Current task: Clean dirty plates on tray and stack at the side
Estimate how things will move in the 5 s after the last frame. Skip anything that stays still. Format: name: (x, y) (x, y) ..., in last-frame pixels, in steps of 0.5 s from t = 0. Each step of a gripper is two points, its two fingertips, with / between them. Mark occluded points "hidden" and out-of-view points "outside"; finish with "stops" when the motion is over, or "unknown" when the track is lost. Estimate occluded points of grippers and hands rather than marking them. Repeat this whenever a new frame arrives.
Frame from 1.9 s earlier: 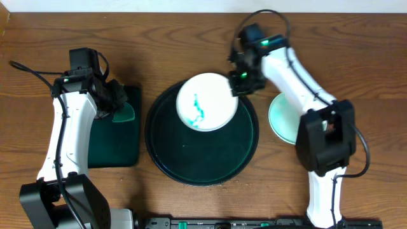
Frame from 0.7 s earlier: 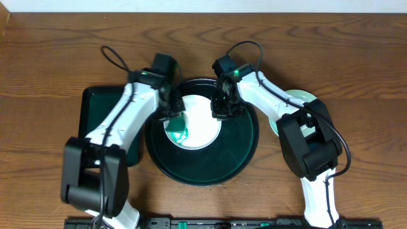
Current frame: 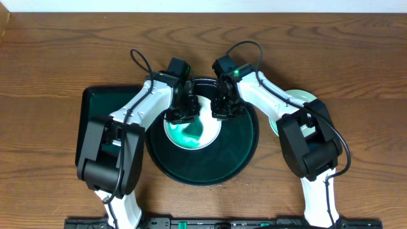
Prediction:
white plate: (192, 122) (192, 122) (192, 122) (192, 122) (192, 122) (192, 122) (200, 116) (207, 103) (208, 99) (209, 101) (258, 88)
green sponge: (192, 124) (188, 122) (180, 126) (188, 116) (193, 124) (161, 103) (125, 98) (118, 100) stops
left gripper: (188, 123)/(196, 119) (183, 120)/(192, 116) (175, 125)/(184, 122) (183, 115)/(193, 112) (188, 124)/(196, 120) (155, 102)/(163, 97) (119, 98)/(127, 93) (112, 100)/(120, 95) stops
right gripper: (213, 115)/(218, 117) (213, 115)/(218, 117) (213, 115)/(218, 117) (213, 115)/(218, 117) (212, 115)/(218, 117) (213, 115)/(218, 117) (214, 115)/(223, 114) (222, 108)/(229, 112) (224, 107)/(231, 113) (229, 103)/(235, 107) (287, 87)/(291, 90)

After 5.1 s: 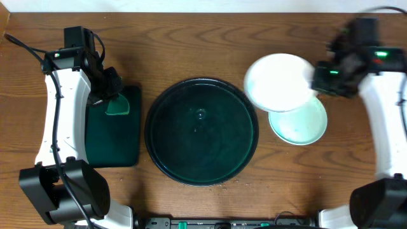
white plate: (280, 83) (296, 110) (298, 116) stops
green sponge: (118, 103) (118, 104) (111, 117) (118, 129) stops
left gripper: (112, 102)/(120, 97) (112, 103)/(120, 98) (105, 113)/(116, 111) (112, 123)/(124, 122) (110, 119)/(123, 117) (105, 111)/(119, 109) (102, 106)/(116, 104) stops
right gripper: (311, 83)/(315, 87) (321, 112)/(325, 116) (321, 100)/(330, 104) (307, 94)/(316, 98) (316, 101)/(329, 107) (331, 110)/(349, 119) (345, 121)/(365, 132) (330, 118)/(365, 122) (315, 118)/(359, 118) (305, 127)/(345, 127) (303, 128)/(342, 128)

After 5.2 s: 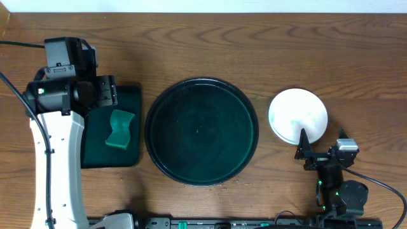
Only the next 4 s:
left gripper: (102, 106)/(116, 104) (98, 112)/(120, 110) (94, 119)/(123, 116) (93, 126)/(127, 123) (102, 132)/(132, 130) stops

